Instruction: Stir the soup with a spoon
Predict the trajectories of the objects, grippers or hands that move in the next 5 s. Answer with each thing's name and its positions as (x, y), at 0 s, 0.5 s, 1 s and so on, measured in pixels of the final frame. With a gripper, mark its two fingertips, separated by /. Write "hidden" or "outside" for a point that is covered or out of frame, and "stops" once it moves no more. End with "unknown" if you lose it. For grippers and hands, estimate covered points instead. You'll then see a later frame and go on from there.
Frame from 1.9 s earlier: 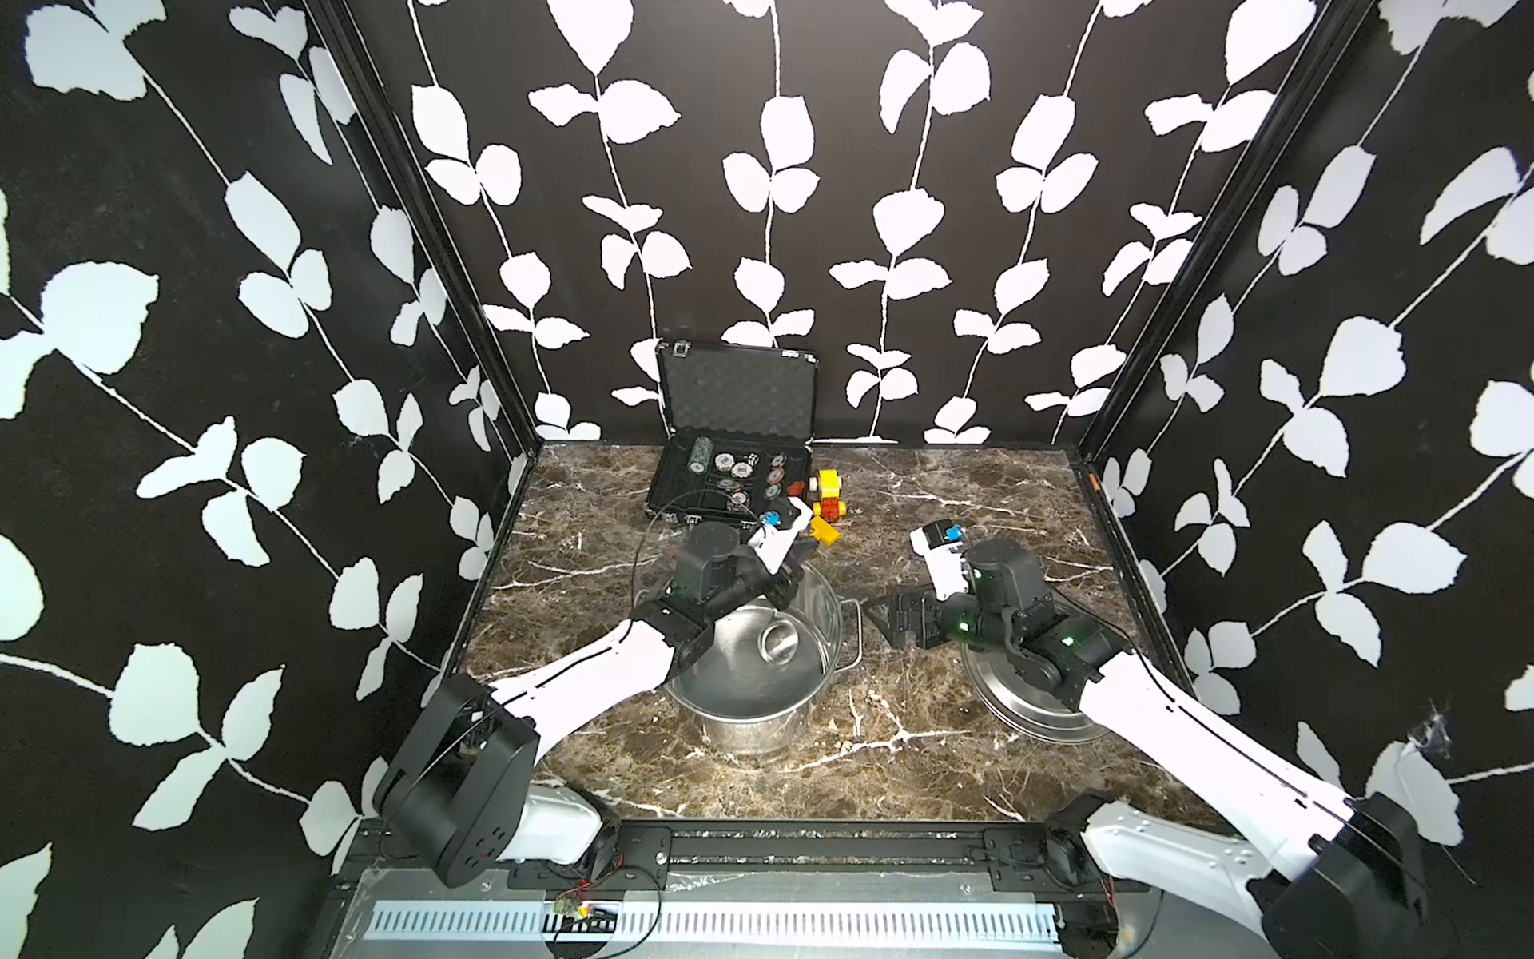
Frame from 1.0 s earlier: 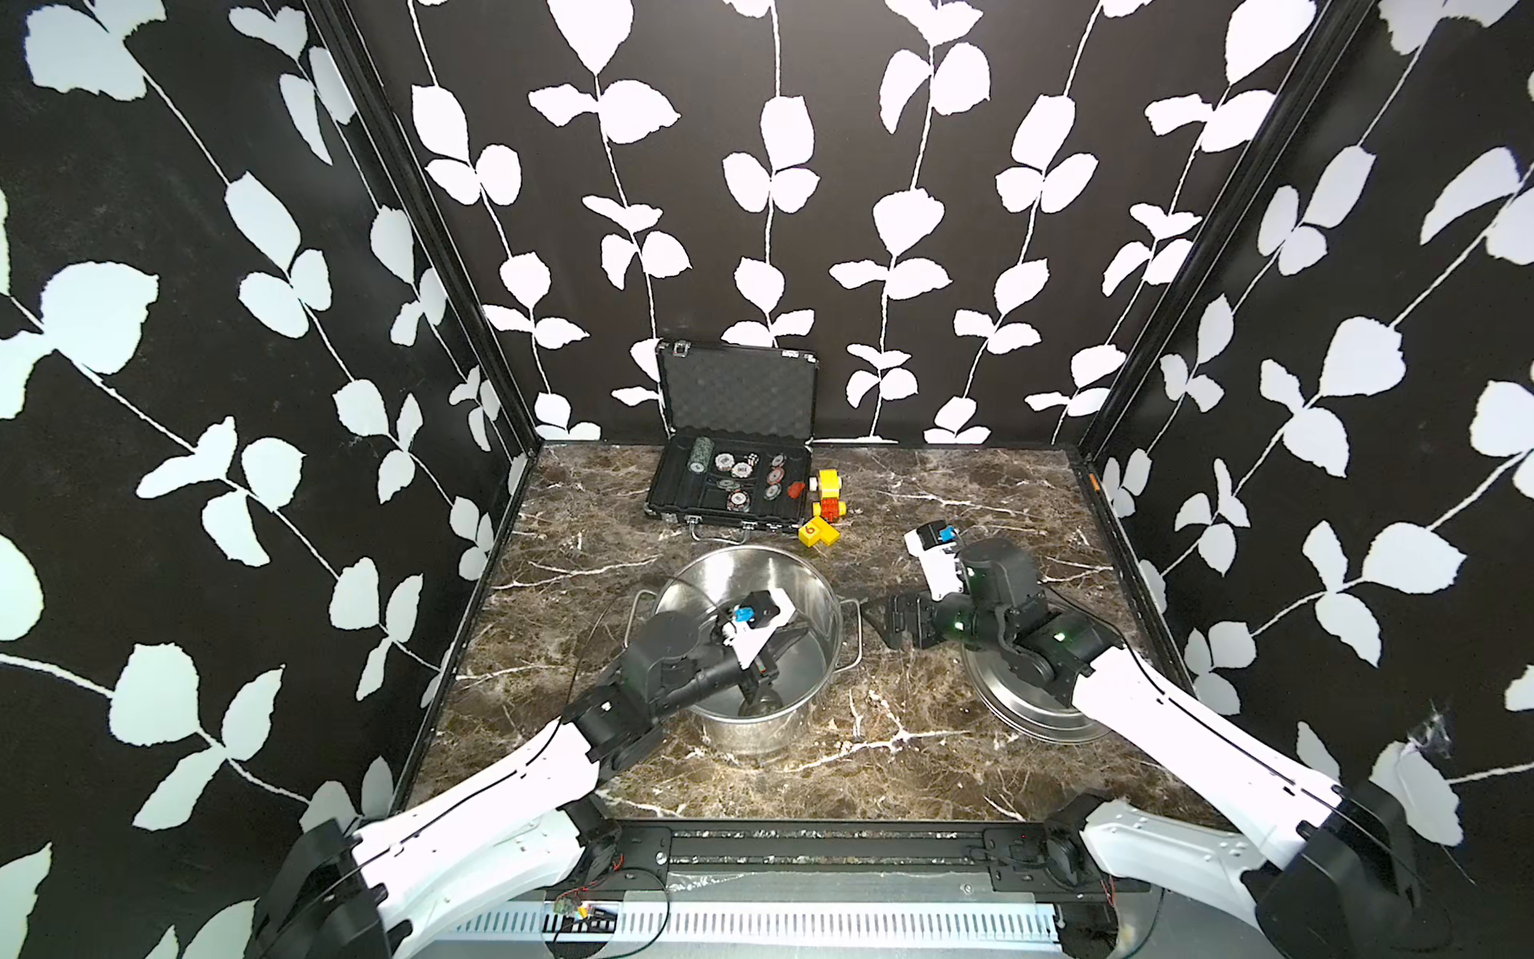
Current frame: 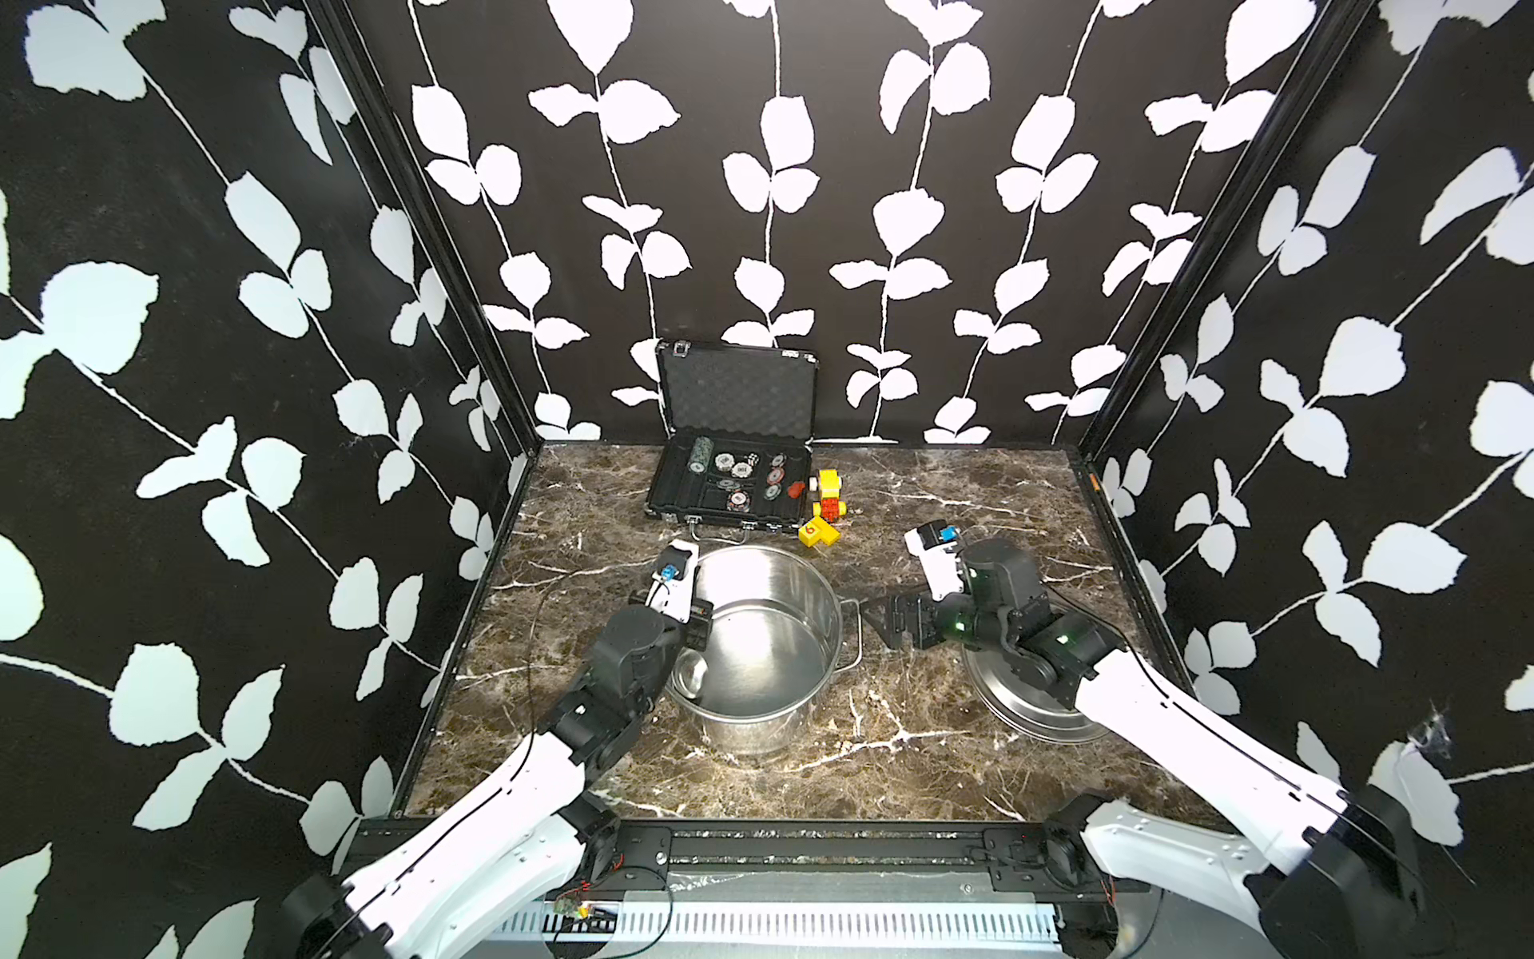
metal ladle spoon: (693, 650) (742, 646) (791, 642) (779, 651) (727, 668) (711, 642) (756, 621) (794, 641) (766, 669) (714, 672) (718, 628)
left gripper: (695, 633)/(705, 635) (743, 628)/(752, 632) (791, 623)/(799, 629) (781, 634)/(789, 640) (733, 655)/(741, 660) (717, 621)/(727, 623) (762, 597)/(770, 601) (798, 621)/(804, 630) (771, 655)/(776, 663) (718, 663)/(726, 667) (720, 606)/(730, 609)

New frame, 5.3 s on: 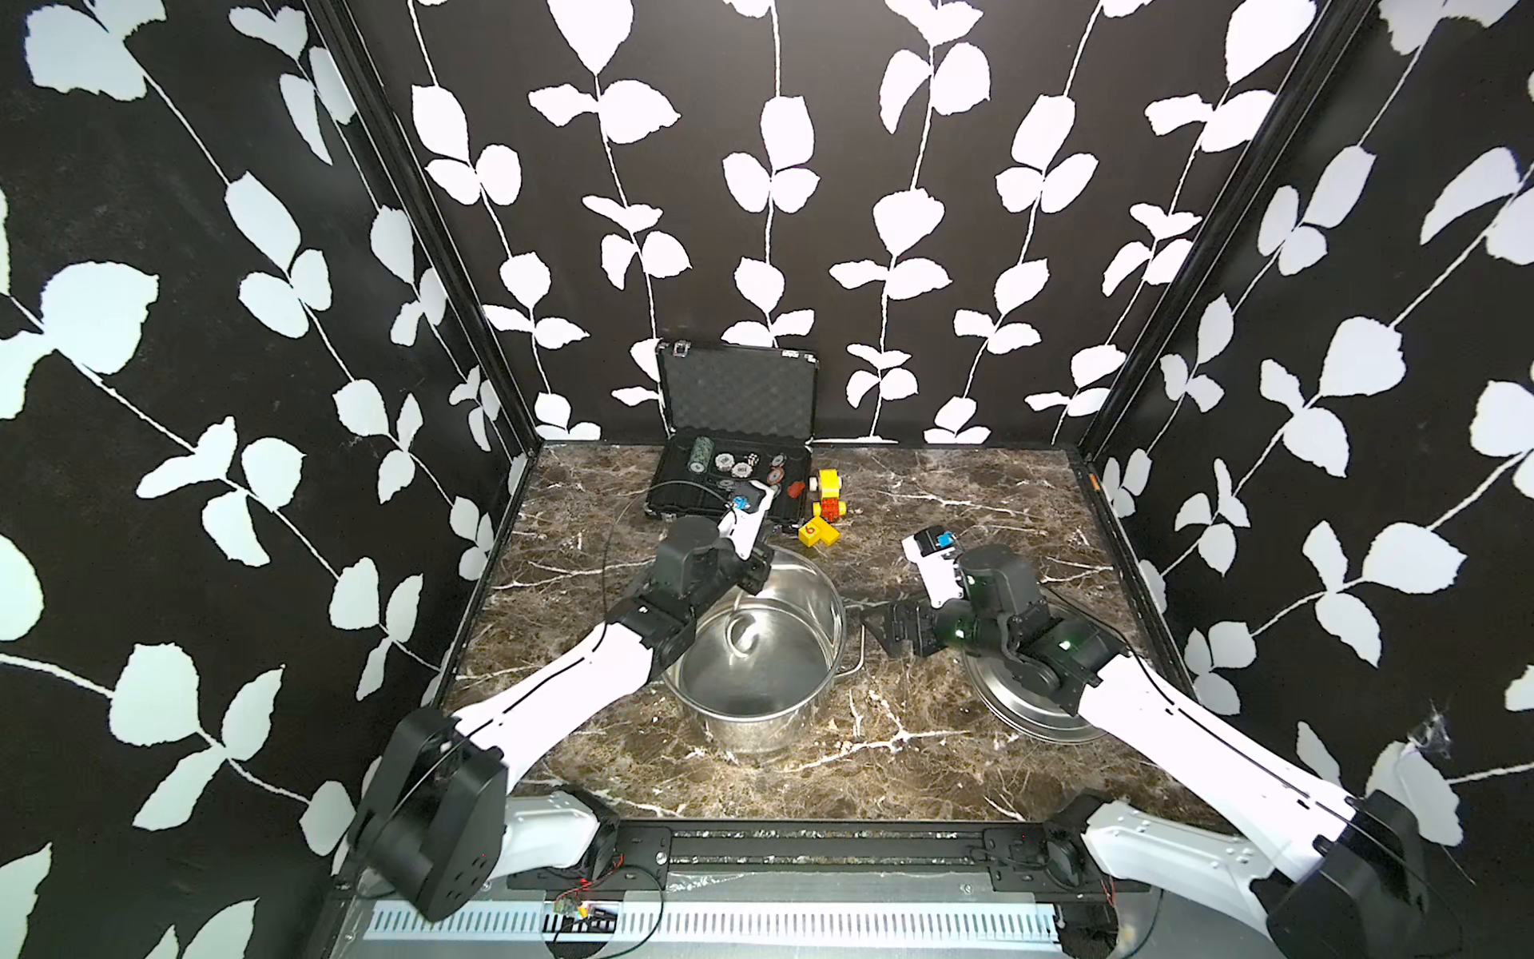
metal ladle spoon: (745, 607) (815, 635) (786, 676) (724, 686) (702, 657) (741, 614) (805, 623) (769, 666) (736, 672) (725, 637) (756, 610)
left gripper: (748, 580)/(757, 585) (815, 614)/(822, 621) (793, 662)/(798, 671) (731, 678)/(738, 683) (705, 640)/(714, 643) (743, 590)/(753, 595) (805, 602)/(813, 609) (773, 653)/(780, 660) (743, 659)/(750, 665) (732, 615)/(741, 619) (761, 585)/(770, 589)

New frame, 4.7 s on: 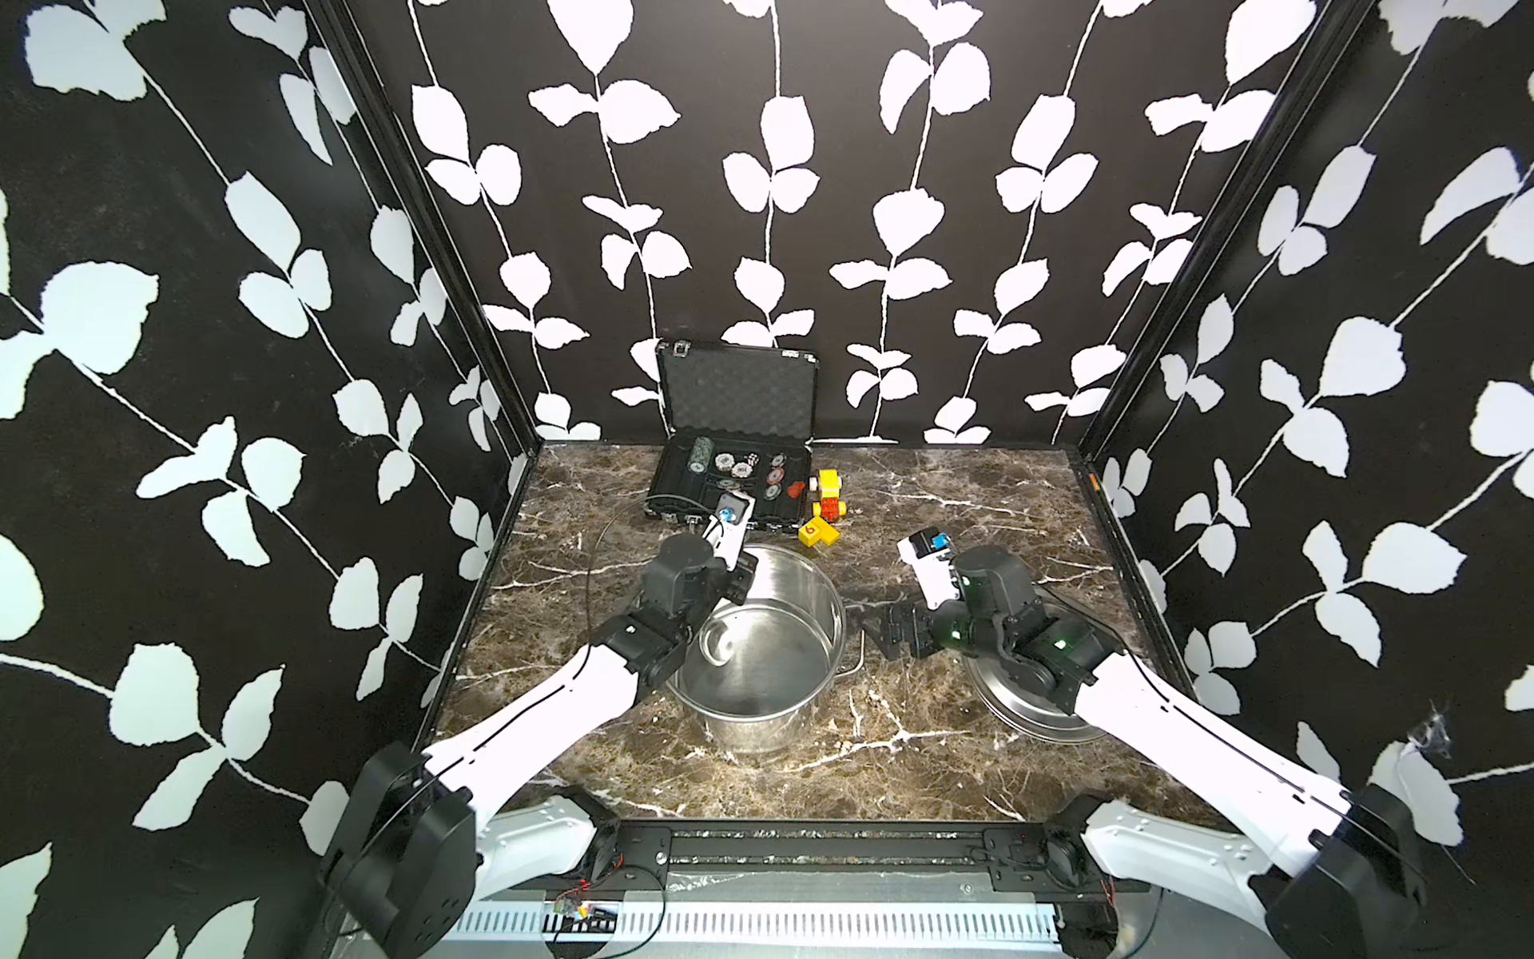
metal ladle spoon: (726, 619) (777, 604) (805, 652) (757, 681) (722, 654) (745, 613) (793, 618) (757, 652) (721, 686) (695, 647) (767, 608)
left gripper: (733, 592)/(743, 595) (779, 580)/(789, 585) (808, 633)/(813, 643) (765, 669)/(772, 676) (723, 637)/(731, 642) (744, 586)/(754, 589) (790, 591)/(799, 596) (758, 635)/(766, 640) (726, 678)/(733, 683) (700, 626)/(709, 628) (767, 582)/(776, 587)

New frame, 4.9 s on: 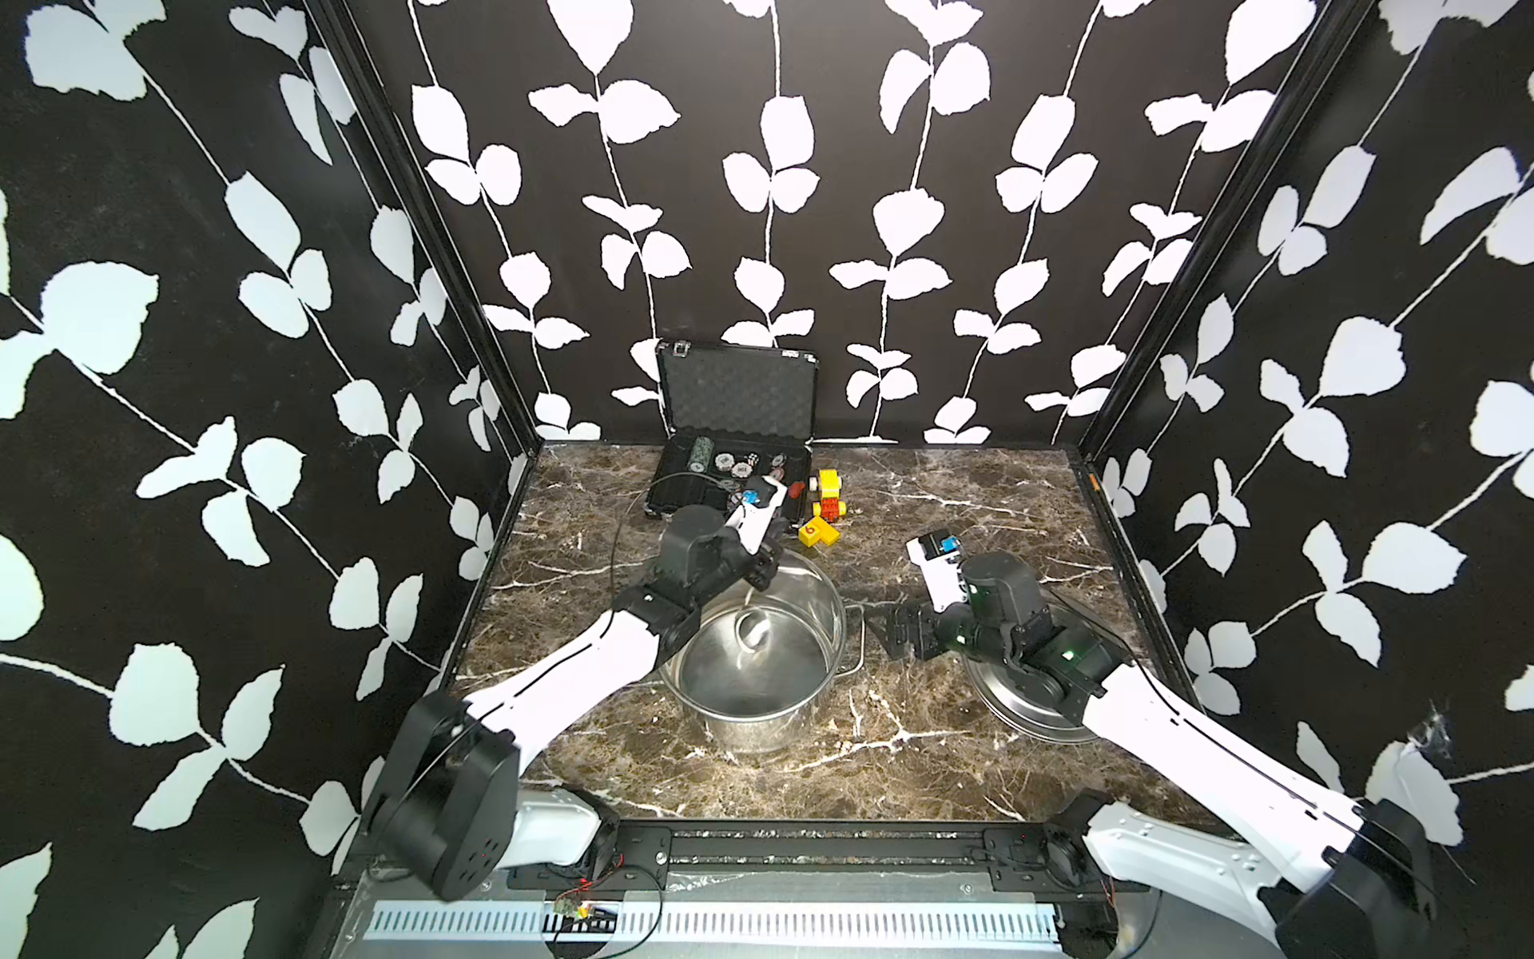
metal ladle spoon: (755, 602) (813, 635) (777, 674) (714, 669) (726, 626) (738, 626) (749, 654) (758, 670) (759, 639) (760, 609) (795, 634)
left gripper: (755, 575)/(765, 580) (815, 609)/(822, 616) (786, 652)/(791, 662) (717, 657)/(724, 662) (730, 600)/(739, 603) (742, 598)/(751, 601) (753, 631)/(761, 636) (763, 650)/(770, 657) (765, 618)/(773, 624) (767, 585)/(777, 590) (803, 627)/(809, 635)

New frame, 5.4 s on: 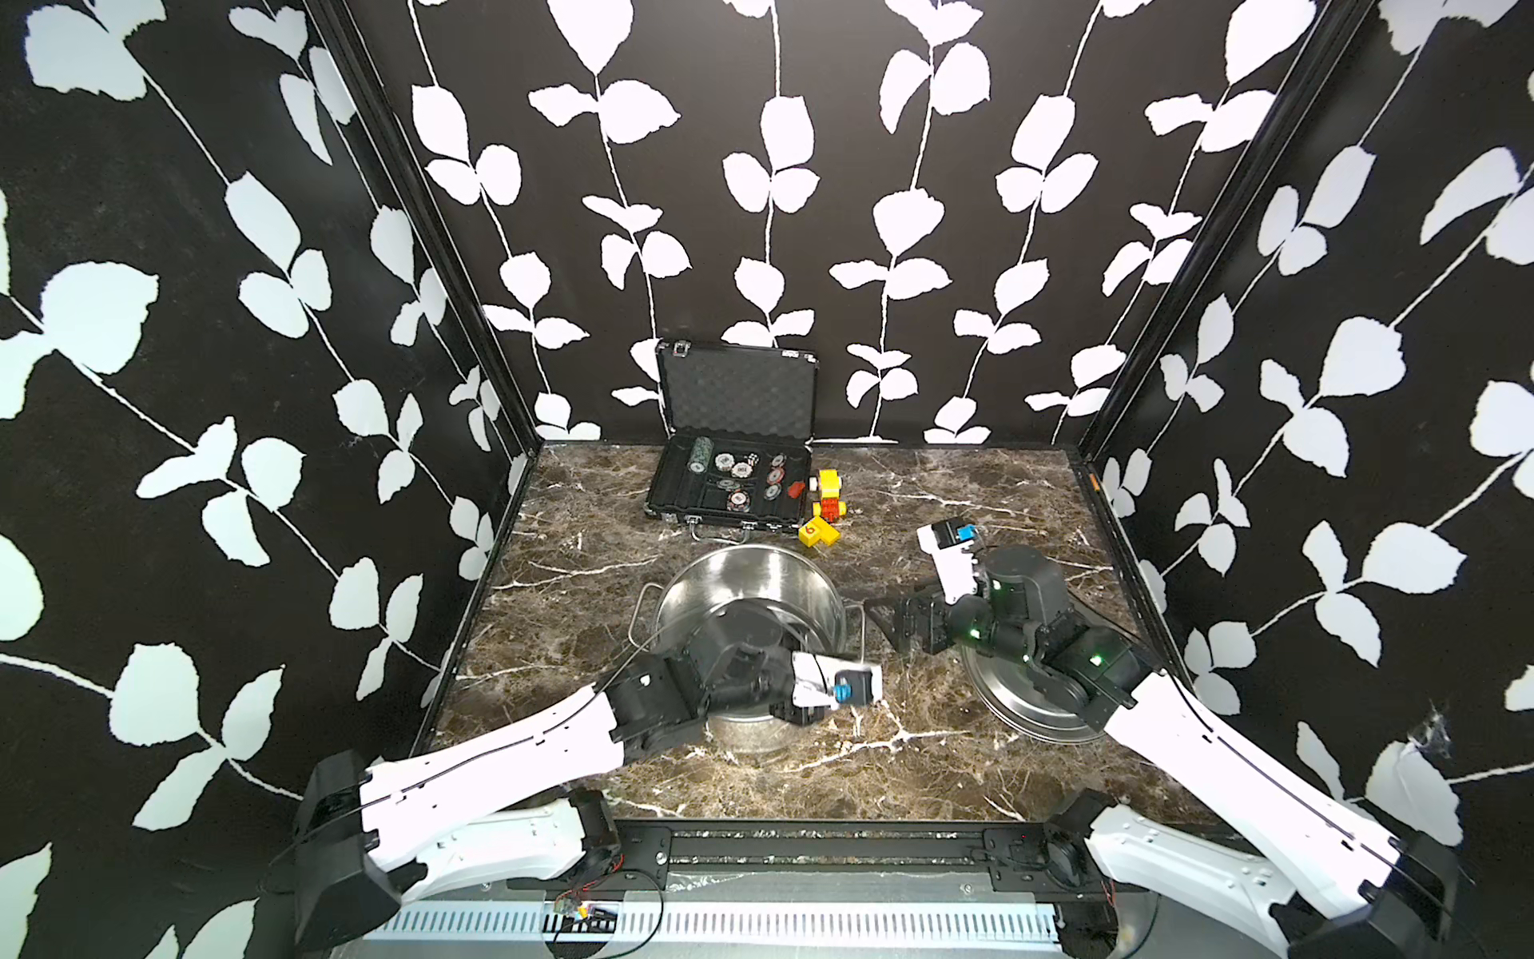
metal ladle spoon: (772, 650) (772, 619) (776, 614) (781, 610) (854, 582) (909, 606) (906, 628) stops
left gripper: (786, 681)/(786, 690) (829, 683)/(841, 693) (828, 681)/(843, 694) (827, 679)/(846, 695) (777, 627)/(829, 628) (596, 520)/(696, 523) (511, 599)/(599, 571) (511, 614)/(599, 585) (532, 592)/(621, 578) (552, 586)/(622, 581) (563, 583)/(623, 583)
right gripper: (863, 602)/(870, 616) (808, 611)/(817, 626) (787, 609)/(793, 621) (766, 607)/(769, 617) (833, 564)/(836, 574) (889, 586)/(892, 594) (887, 609)/(889, 616) (887, 609)/(892, 619) (940, 561)/(947, 592) (967, 586)/(980, 621) (983, 602)/(1000, 638)

